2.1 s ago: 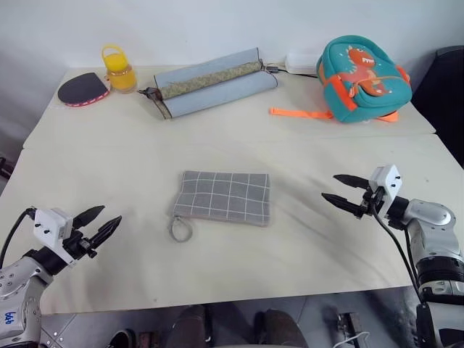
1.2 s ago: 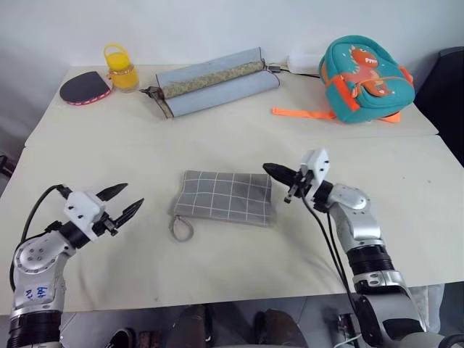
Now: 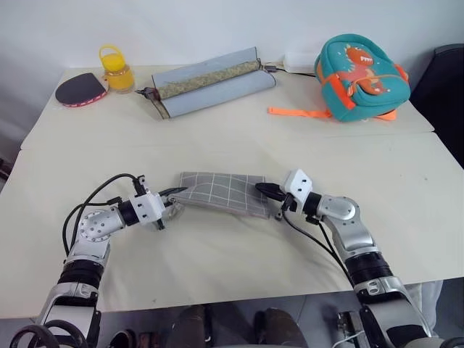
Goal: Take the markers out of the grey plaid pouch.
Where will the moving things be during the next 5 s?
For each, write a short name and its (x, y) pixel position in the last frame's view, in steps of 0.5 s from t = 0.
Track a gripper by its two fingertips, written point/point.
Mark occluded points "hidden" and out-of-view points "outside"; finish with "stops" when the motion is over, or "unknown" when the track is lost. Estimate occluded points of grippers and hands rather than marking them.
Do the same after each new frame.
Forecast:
grey plaid pouch: (221, 194) (235, 188) (239, 181) (238, 181) (239, 182) (239, 183) (239, 183) (245, 182) (262, 179) (260, 179) (238, 178)
left gripper: (188, 188)/(176, 201) (200, 188)/(193, 199) (208, 186)/(203, 195) (205, 184)/(202, 202) (201, 182)/(202, 202) (197, 180)/(202, 202) (203, 189)/(201, 194) (210, 189)/(208, 194) (228, 186)/(225, 193) (225, 185)/(222, 192) (199, 184)/(196, 190)
right gripper: (255, 185)/(257, 188) (254, 166)/(250, 178) (237, 184)/(235, 203) (238, 184)/(243, 193) (240, 185)/(245, 194) (242, 186)/(247, 194) (242, 186)/(247, 194) (249, 165)/(240, 194) (244, 213)/(234, 233) (243, 208)/(240, 215) (282, 192)/(281, 195)

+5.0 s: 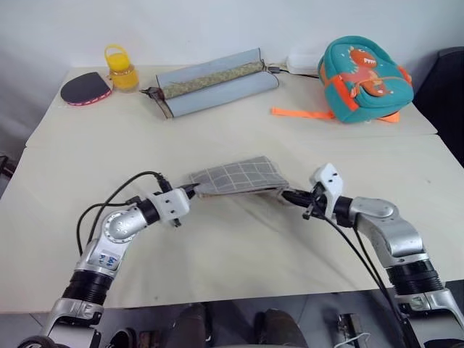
grey plaid pouch: (238, 178) (233, 175) (238, 174) (245, 176) (258, 179) (270, 184) (269, 195) (265, 193) stops
left gripper: (199, 184)/(196, 190) (191, 183)/(191, 189) (201, 178)/(199, 184) (208, 180)/(206, 187) (218, 188)/(220, 194) (229, 200)/(232, 206) (232, 213)/(234, 216) stops
right gripper: (282, 192)/(281, 195) (283, 169)/(275, 186) (249, 179)/(249, 183) (231, 180)/(230, 185) (243, 177)/(243, 185) (253, 181)/(255, 193) (250, 194)/(254, 206) (247, 192)/(250, 203) (243, 193)/(246, 202) (243, 192)/(246, 202) (247, 193)/(250, 202)

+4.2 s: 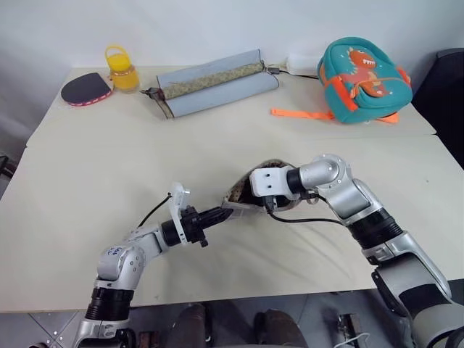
grey plaid pouch: (262, 191) (263, 193) (264, 196) (265, 201) (264, 204) (262, 204) (262, 203) (263, 203) (260, 194) (258, 183) (257, 182)
green highlighter marker: hidden hidden hidden hidden hidden hidden hidden hidden (264, 170) (311, 147) (345, 159)
left gripper: (233, 208)/(233, 212) (233, 211)/(233, 214) (234, 213)/(234, 216) (233, 218)/(233, 222) (231, 215)/(231, 219) (231, 213)/(231, 217) (230, 214)/(230, 218) (231, 214)/(232, 218) (230, 206)/(230, 209) (225, 201)/(226, 205) (224, 203)/(224, 207)
right gripper: (241, 192)/(244, 202) (245, 192)/(248, 202) (248, 193)/(251, 202) (252, 195)/(254, 202) (247, 199)/(249, 208) (242, 200)/(245, 211) (240, 201)/(242, 210) (243, 200)/(244, 205) (249, 177)/(250, 184) (301, 142)/(301, 151) (331, 151)/(329, 158)

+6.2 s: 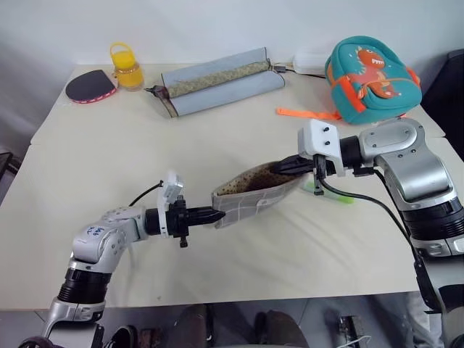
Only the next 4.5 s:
grey plaid pouch: (257, 193) (262, 210) (267, 210) (264, 213) (263, 212) (264, 211) (264, 211) (262, 203) (199, 148) (216, 176)
black marker with red cap: hidden hidden hidden hidden hidden hidden (265, 214) (238, 171) (283, 170) (290, 205)
left gripper: (225, 212)/(225, 215) (222, 220)/(222, 224) (229, 223)/(229, 227) (229, 224)/(229, 227) (229, 224)/(229, 227) (230, 224)/(230, 227) (230, 224)/(230, 228) (226, 215)/(226, 217) (160, 159)/(161, 165) (187, 194)/(189, 208)
right gripper: (270, 167)/(270, 170) (279, 196)/(281, 201) (251, 211)/(254, 219) (244, 209)/(247, 219) (246, 208)/(249, 218) (251, 208)/(252, 217) (255, 208)/(256, 216) (242, 167)/(241, 179) (283, 167)/(281, 175) (289, 197)/(288, 212)

